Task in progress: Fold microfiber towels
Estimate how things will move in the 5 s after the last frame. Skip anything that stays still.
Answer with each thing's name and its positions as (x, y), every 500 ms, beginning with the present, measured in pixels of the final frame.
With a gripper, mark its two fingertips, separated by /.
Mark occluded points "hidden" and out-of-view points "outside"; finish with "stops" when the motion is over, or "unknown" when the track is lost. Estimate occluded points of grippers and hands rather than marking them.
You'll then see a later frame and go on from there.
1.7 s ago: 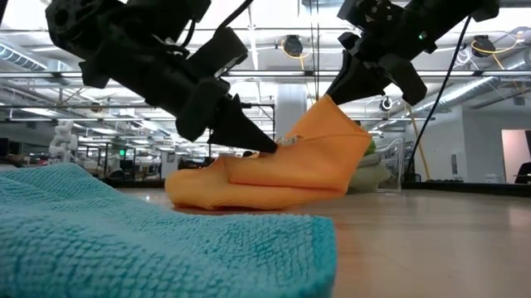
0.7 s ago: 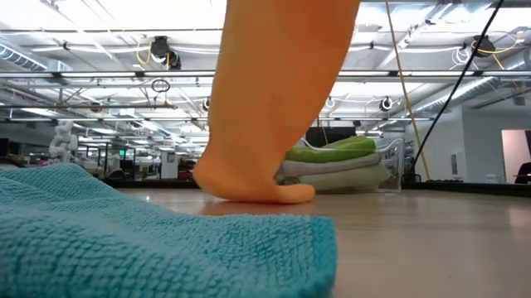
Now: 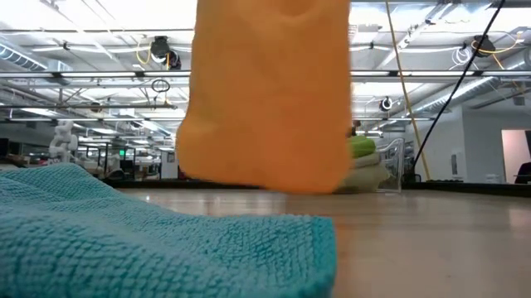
orange microfiber towel: (269, 87) (274, 83) (290, 99) (300, 132) (305, 172) (315, 119) (319, 99) (313, 138) (307, 165) (304, 161) (309, 178)
robot's left gripper: outside outside outside (198, 12)/(198, 11) (185, 100)/(186, 100) outside outside (185, 54)/(185, 53) (184, 88)/(184, 87) (188, 1)/outside (198, 114)/(198, 113)
robot's right gripper: outside outside outside (450, 83)/(450, 83) (407, 110)/(407, 110) outside outside (435, 72)/(434, 72) (424, 125)/(423, 125) outside (397, 128)/(397, 128)

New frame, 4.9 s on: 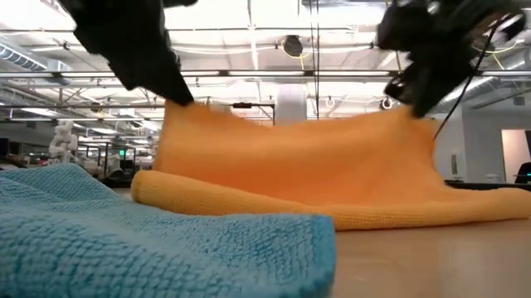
orange microfiber towel: (307, 175) (316, 189) (325, 201) (325, 202) (306, 201) (299, 200) (296, 200) (283, 200) (265, 199) (247, 198) (244, 198)
robot's left gripper: (190, 99)/(190, 99) (185, 150)/(186, 150) (204, 115)/(206, 105) (206, 202)/(207, 208) (185, 183)/(184, 193) (183, 138)/(180, 138) (158, 175)/(137, 190) (156, 200)/(154, 201) (132, 191)/(131, 192) (137, 152)/(123, 168) (251, 44)/(252, 33)
robot's right gripper: (416, 116)/(416, 117) (380, 155)/(380, 155) (387, 109)/(378, 118) (388, 147)/(385, 148) (379, 203)/(378, 203) (373, 127)/(369, 131) (386, 125)/(376, 133) (377, 123)/(371, 131) (405, 141)/(390, 146) (403, 163)/(384, 160) (403, 151)/(385, 150)

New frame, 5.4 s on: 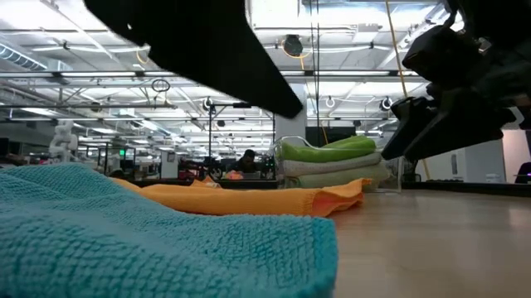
orange microfiber towel: (244, 198) (244, 198) (244, 198) (260, 190) (276, 181) (301, 151) (290, 146) (290, 172) (294, 180) (292, 185) (290, 190)
robot's left gripper: (287, 103)/(297, 104) (303, 179)/(313, 201) (303, 216)/(304, 223) (287, 228)/(287, 232) (277, 217)/(277, 218) (252, 105)/(251, 105) (245, 82)/(245, 82) (252, 137)/(252, 137) (248, 164)/(248, 164) (234, 145)/(240, 147) (262, 139)/(269, 143)
robot's right gripper: (407, 155)/(389, 155) (396, 153)/(380, 152) (399, 177)/(366, 163) (377, 198)/(348, 179) (362, 202)/(360, 201) (400, 83)/(399, 83) (352, 80)/(352, 80) (334, 130)/(333, 130) (330, 152)/(330, 152) (335, 118)/(333, 121) (333, 112)/(330, 114)

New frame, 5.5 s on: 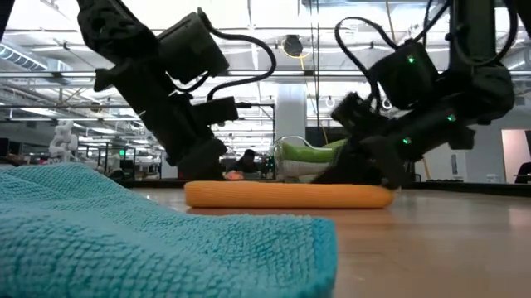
orange microfiber towel: (288, 195) (286, 195) (285, 195) (284, 192) (283, 189) (283, 177) (282, 170) (282, 169) (281, 179) (280, 187) (280, 188)
robot's left gripper: (226, 193)/(228, 196) (230, 141)/(231, 142) (208, 120)/(203, 123) (211, 168)/(201, 187) (209, 198)/(204, 206) (207, 159)/(206, 159) (213, 167)/(213, 167) (209, 161)/(208, 160) (213, 183)/(213, 183) (241, 134)/(244, 132) (244, 192)/(245, 195)
robot's right gripper: (309, 190)/(309, 190) (312, 141)/(312, 141) (409, 144)/(397, 145) (390, 180)/(371, 172) (369, 206)/(363, 203) (363, 141)/(363, 141) (347, 158)/(347, 159) (354, 155)/(354, 155) (344, 175)/(344, 175) (344, 163)/(343, 165) (326, 150)/(323, 151)

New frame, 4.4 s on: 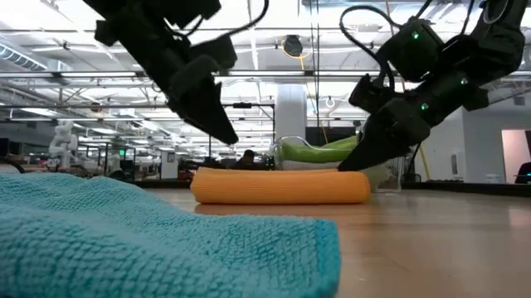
orange microfiber towel: (280, 186) (280, 188) (280, 190) (280, 188) (285, 188) (291, 187) (296, 186) (295, 182) (298, 184) (302, 183) (311, 148)
robot's left gripper: (232, 144)/(235, 143) (243, 184)/(245, 187) (243, 190)/(244, 193) (235, 133)/(233, 135) (216, 178)/(209, 199) (225, 199)/(223, 204) (239, 187)/(239, 188) (240, 171)/(242, 173) (256, 136)/(259, 151) (252, 188)/(253, 200) (268, 135)/(268, 135)
robot's right gripper: (342, 170)/(341, 171) (329, 128)/(324, 131) (323, 193)/(323, 193) (332, 151)/(330, 152) (354, 143)/(349, 146) (355, 155)/(349, 155) (351, 191)/(342, 181) (348, 208)/(345, 205) (340, 200)/(339, 199) (340, 186)/(340, 186) (337, 136)/(337, 136)

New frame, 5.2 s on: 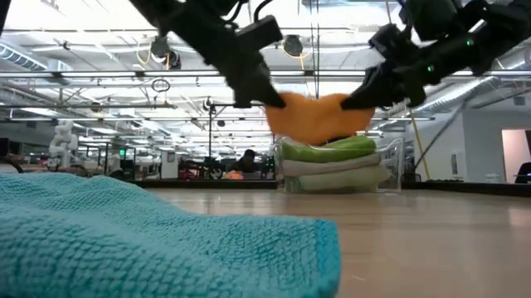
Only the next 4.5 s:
orange microfiber towel: (319, 118) (320, 99) (318, 121) (319, 130) (319, 136) (320, 137) (321, 138) (321, 138) (321, 139) (325, 146)
robot's left gripper: (283, 107)/(283, 108) (283, 91)/(283, 93) (285, 115)/(285, 117) (286, 123)/(286, 124) (287, 131)/(287, 135) (287, 132)/(288, 138) (282, 104)/(285, 106) (267, 90)/(272, 88) (246, 96)/(249, 95) (244, 81)/(246, 79)
robot's right gripper: (341, 107)/(341, 106) (350, 97)/(350, 97) (345, 115)/(345, 115) (346, 128)/(346, 128) (348, 135)/(347, 132) (350, 131)/(349, 126) (355, 130)/(354, 127) (324, 91)/(324, 93) (299, 123)/(299, 123) (307, 147)/(307, 147)

